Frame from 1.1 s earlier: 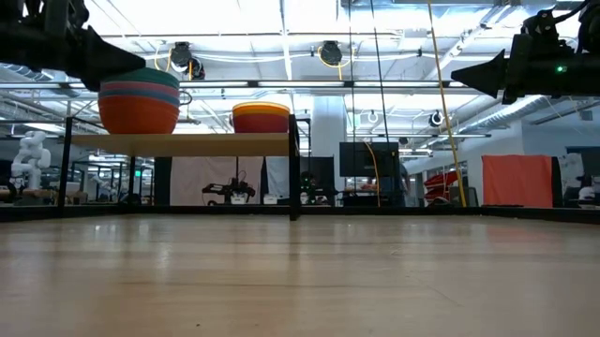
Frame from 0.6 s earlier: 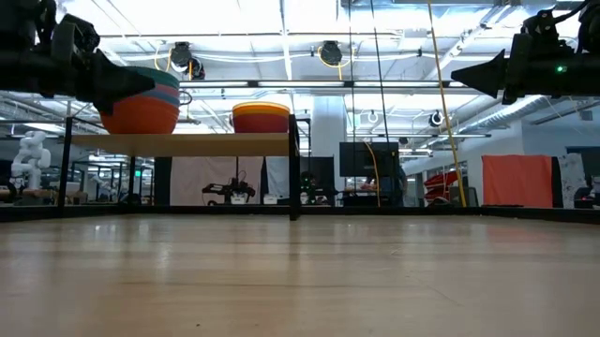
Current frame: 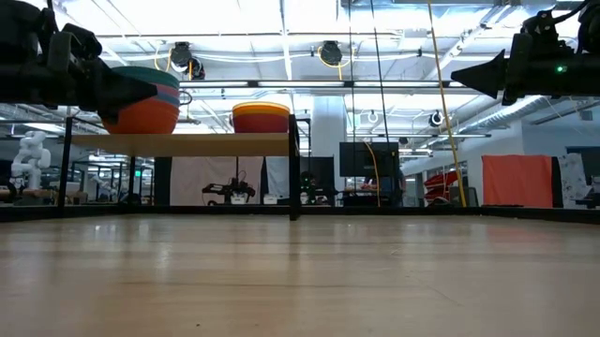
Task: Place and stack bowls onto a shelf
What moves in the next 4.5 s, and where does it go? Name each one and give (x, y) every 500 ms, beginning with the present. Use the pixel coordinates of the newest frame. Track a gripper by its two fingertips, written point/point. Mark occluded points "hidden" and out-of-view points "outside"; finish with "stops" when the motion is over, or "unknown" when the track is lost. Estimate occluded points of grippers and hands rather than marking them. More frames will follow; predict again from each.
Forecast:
robot's left gripper: (158, 91)/(157, 90) (155, 87)/(154, 86) (148, 79)/(146, 77) stops
robot's right gripper: (452, 84)/(452, 84) (451, 88)/(451, 88) (452, 97)/(452, 97) stops

